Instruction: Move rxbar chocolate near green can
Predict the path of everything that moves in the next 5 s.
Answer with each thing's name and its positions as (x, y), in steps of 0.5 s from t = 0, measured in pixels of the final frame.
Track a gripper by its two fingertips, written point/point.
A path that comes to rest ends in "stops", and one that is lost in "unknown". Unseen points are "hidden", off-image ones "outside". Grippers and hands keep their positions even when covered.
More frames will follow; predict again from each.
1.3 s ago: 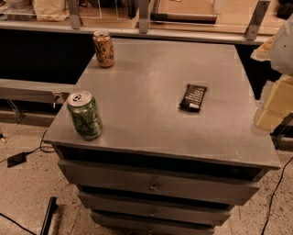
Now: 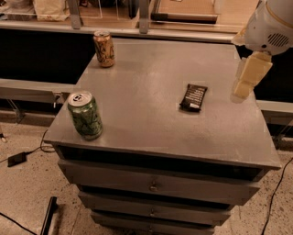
black rxbar chocolate bar: (193, 98) (193, 98) (193, 98) (193, 98) (192, 99) (192, 99) (192, 99) (190, 99) (181, 99) (169, 97) (155, 101)
robot gripper with yellow fingers: (231, 42)/(236, 101) (218, 52)/(220, 104) (207, 61)/(207, 109) (199, 69)/(198, 113) (193, 80)/(194, 112) (189, 93)/(191, 109) (190, 100)/(191, 107) (188, 101)/(190, 107) (179, 100)/(181, 105) (167, 97)/(169, 102) (154, 101)/(156, 105)

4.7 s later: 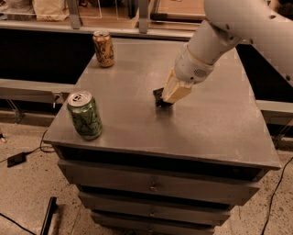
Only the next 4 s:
black rxbar chocolate bar: (165, 97) (152, 102) (141, 108) (133, 113) (125, 118) (119, 122) (119, 125) stops
robot gripper with yellow fingers: (163, 96)/(165, 101) (151, 103)/(153, 108) (141, 110)/(144, 115) (134, 116)/(137, 120) (127, 121)/(130, 125) (122, 124)/(125, 130) (120, 124)/(125, 134) (111, 106)/(141, 148) (110, 92)/(150, 148)

